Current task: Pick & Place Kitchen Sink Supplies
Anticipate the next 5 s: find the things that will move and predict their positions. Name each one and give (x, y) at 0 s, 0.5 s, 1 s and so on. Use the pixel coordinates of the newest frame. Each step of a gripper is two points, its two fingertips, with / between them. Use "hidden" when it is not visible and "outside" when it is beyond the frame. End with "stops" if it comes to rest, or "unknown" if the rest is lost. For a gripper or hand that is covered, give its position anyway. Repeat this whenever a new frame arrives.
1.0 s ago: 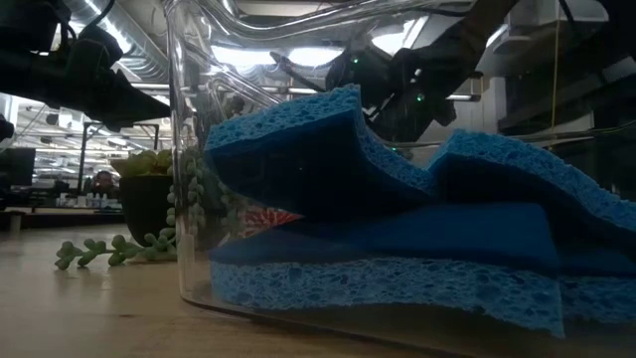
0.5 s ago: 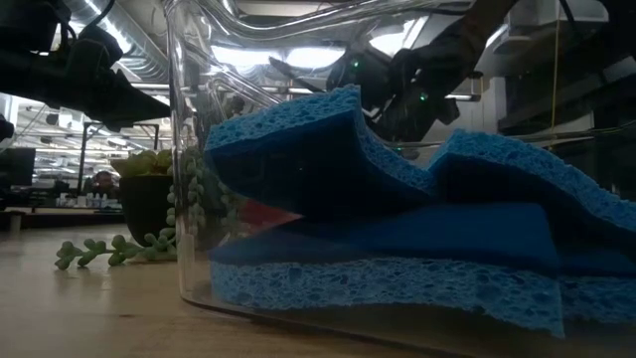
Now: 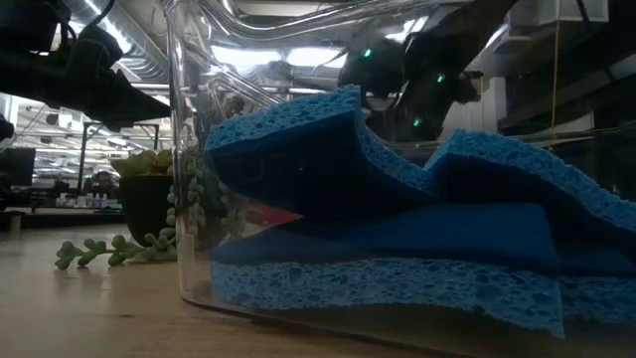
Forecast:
red dish brush: (352, 211) (389, 124) (416, 58) (424, 34) (419, 55) (423, 105) hidden hidden hidden hidden hidden
robot's right gripper: (352, 228)/(351, 228) (370, 125)/(370, 127) (379, 44)/(380, 49) (395, 21)/(396, 24) (398, 45)/(400, 47) (408, 118)/(410, 118) (436, 171)/(438, 170) (434, 176)/(438, 175) (409, 137)/(418, 142) (432, 54)/(437, 68) outside/(461, 27)

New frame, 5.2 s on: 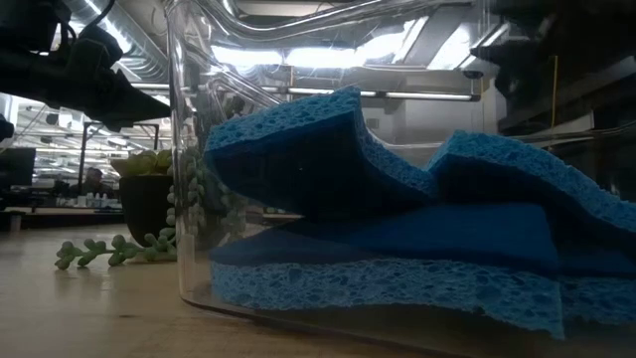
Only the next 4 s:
robot's right gripper: (484, 0)/(471, 41) (519, 42)/(495, 79) (554, 17)/(519, 51) (565, 46)/(530, 76) stops

